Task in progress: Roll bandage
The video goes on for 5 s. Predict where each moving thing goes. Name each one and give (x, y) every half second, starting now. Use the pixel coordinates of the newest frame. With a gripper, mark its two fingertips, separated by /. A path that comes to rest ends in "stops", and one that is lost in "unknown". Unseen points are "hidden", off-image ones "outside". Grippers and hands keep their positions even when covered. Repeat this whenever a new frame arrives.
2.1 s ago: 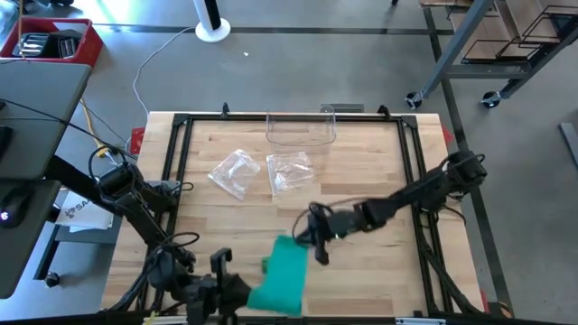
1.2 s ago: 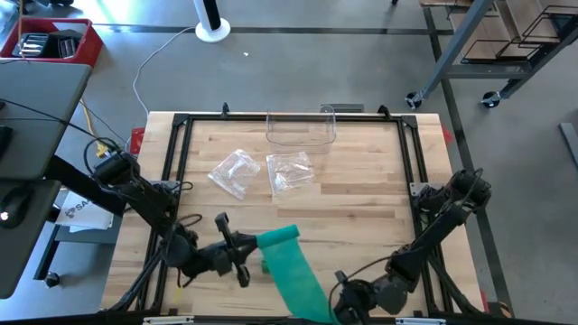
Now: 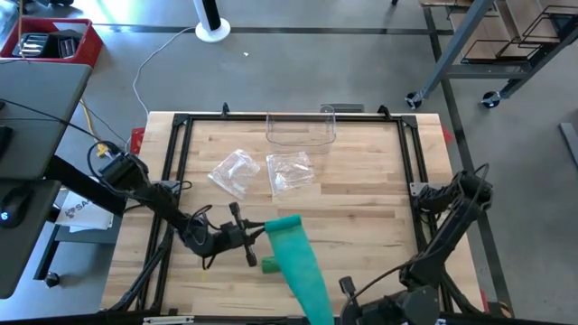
teal bandage: (299, 266) (302, 269) (304, 268) (307, 260) (312, 256) (316, 271) (312, 264) (306, 254) (305, 264) (314, 271) (316, 259)
robot's left gripper: (273, 223)/(273, 223) (282, 231)/(282, 231) (282, 234)/(282, 234) (287, 219)/(287, 219) (288, 204)/(288, 204) (295, 230)/(295, 230) (289, 247)/(289, 247) (281, 246)/(281, 246) (269, 234)/(269, 234) (273, 230)/(273, 230) (283, 244)/(283, 244)
robot's right gripper: outside outside (313, 318)/(313, 318) (322, 323)/(322, 323) outside outside (320, 302)/(320, 302) (324, 258)/(324, 258) outside outside outside

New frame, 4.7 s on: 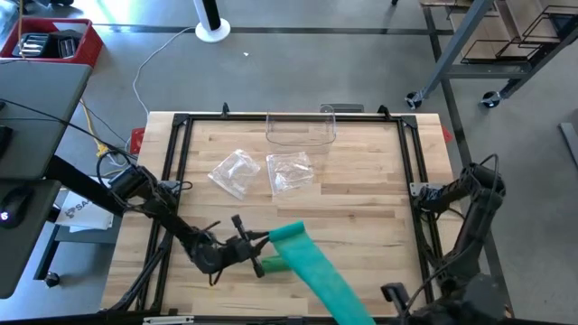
teal bandage: (318, 272) (315, 250) (319, 219) (336, 235) (314, 282) (313, 270) (310, 272) (309, 289) (314, 302) stops
robot's left gripper: (276, 231)/(276, 231) (284, 242)/(284, 242) (296, 246)/(296, 246) (314, 288)/(314, 288) (299, 311)/(299, 311) (296, 268)/(296, 268) (297, 263)/(297, 263) (296, 299)/(296, 299) (299, 308)/(299, 308) (302, 303)/(302, 303) (304, 298)/(304, 298)
robot's right gripper: outside (355, 284)/(355, 284) (322, 185)/(322, 185) (345, 151)/(345, 151) (320, 211)/(320, 211) (319, 268)/(319, 268) (321, 293)/(321, 293) (315, 259)/(317, 251) (308, 274)/(308, 264) (317, 296)/(314, 286) (305, 280)/(304, 272)

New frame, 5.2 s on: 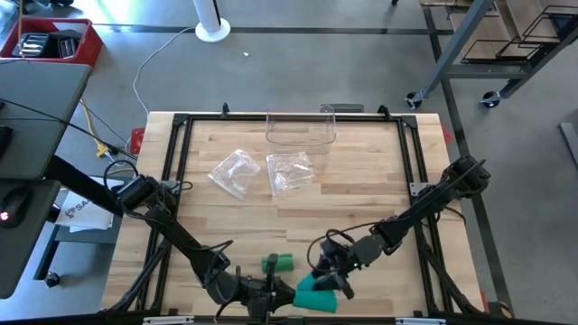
teal bandage: (314, 296) (314, 298) (315, 295) (317, 256) (312, 248) (308, 240) (309, 243) (315, 254) (319, 265) (319, 271) (320, 269)
robot's left gripper: (304, 299)/(304, 299) (304, 299)/(304, 299) (305, 300)/(305, 300) (312, 239)/(312, 239) (303, 222)/(303, 222) (303, 223)/(303, 223) (300, 222)/(300, 222) (299, 226)/(299, 226) (299, 238)/(299, 238) stops
robot's right gripper: (308, 288)/(306, 279) (304, 276)/(302, 268) (324, 282)/(325, 272) (345, 303)/(344, 292) (315, 281)/(314, 270) (311, 263)/(311, 258) (322, 279)/(322, 279) (327, 290)/(327, 290) (335, 304)/(335, 304) (340, 323)/(340, 323) outside

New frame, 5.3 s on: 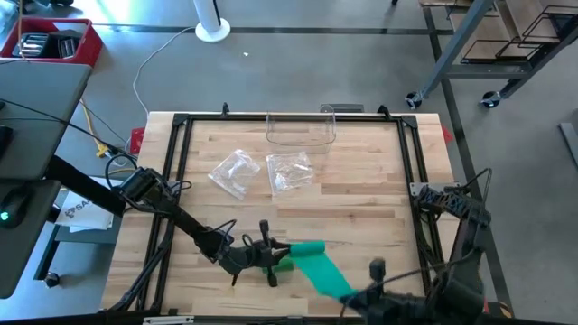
teal bandage: (320, 266) (318, 259) (312, 257) (304, 284) (307, 285) (317, 263) (327, 242) (325, 231) (317, 227) (321, 240) (325, 253)
robot's left gripper: (298, 246)/(298, 246) (299, 266)/(299, 266) (297, 285)/(297, 285) (292, 301)/(292, 301) (295, 297)/(295, 297) (304, 293)/(304, 293) (325, 244)/(325, 244) (321, 224)/(321, 224) (317, 222)/(317, 222) (313, 220)/(313, 220) (312, 228)/(312, 228)
robot's right gripper: (339, 300)/(339, 300) (330, 236)/(330, 236) (319, 202)/(319, 202) (303, 239)/(303, 239) (312, 271)/(312, 262) (336, 290)/(336, 279) (354, 306)/(354, 295) (324, 269)/(324, 259) (317, 247)/(317, 239) (322, 257)/(322, 257) (335, 298)/(335, 298)

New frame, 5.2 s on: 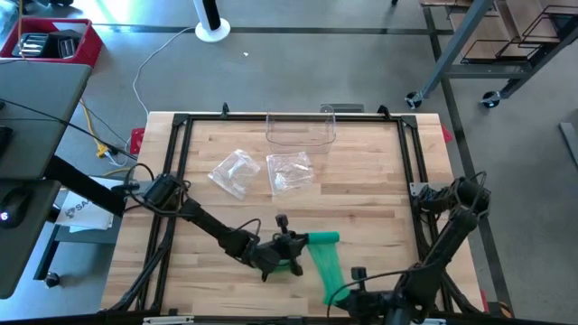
teal bandage: (326, 258) (324, 262) (322, 266) (320, 270) (320, 277) (321, 289) (319, 289) (319, 288) (318, 287) (318, 289) (320, 292)
robot's left gripper: (314, 233)/(314, 233) (314, 242)/(314, 242) (314, 268)/(314, 268) (309, 278)/(309, 278) (311, 281)/(311, 282) (309, 284)/(309, 284) (308, 284)/(308, 284) (309, 284)/(308, 284) (308, 287)/(308, 287) (309, 283)/(309, 283) (311, 290)/(311, 290)
robot's right gripper: (336, 306)/(336, 306) (342, 310)/(342, 310) (327, 260)/(327, 260) (322, 244)/(322, 244) (324, 257)/(325, 247) (332, 266)/(332, 250) (348, 277)/(347, 261) (335, 289)/(335, 274) (329, 280)/(329, 278) (333, 291)/(333, 290) (333, 284)/(333, 284)

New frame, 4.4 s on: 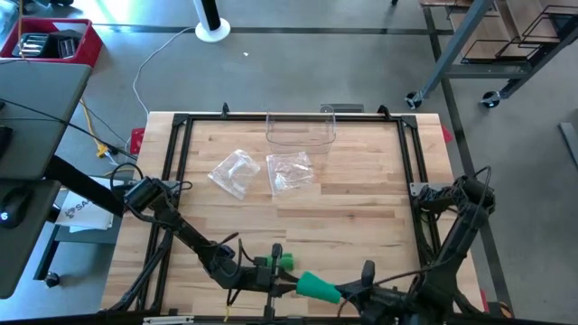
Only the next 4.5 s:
teal bandage: (318, 288) (321, 291) (320, 295) (316, 289) (314, 297) (311, 304) (307, 311) (308, 312) (313, 305) (314, 302)
robot's left gripper: (309, 283)/(309, 283) (310, 290)/(310, 291) (311, 287)/(311, 287) (306, 281)/(306, 281) (303, 291)/(303, 292) (298, 309)/(298, 309) (299, 309)/(299, 309) (299, 307)/(299, 307) (302, 301)/(302, 301) (307, 293)/(307, 293)
robot's right gripper: (333, 288)/(333, 288) (333, 286)/(333, 286) (332, 295)/(332, 295) (333, 296)/(333, 286) (336, 302)/(335, 294) outside (323, 322)/(322, 314) (326, 311)/(326, 310) (335, 304)/(335, 304) (333, 309)/(333, 309)

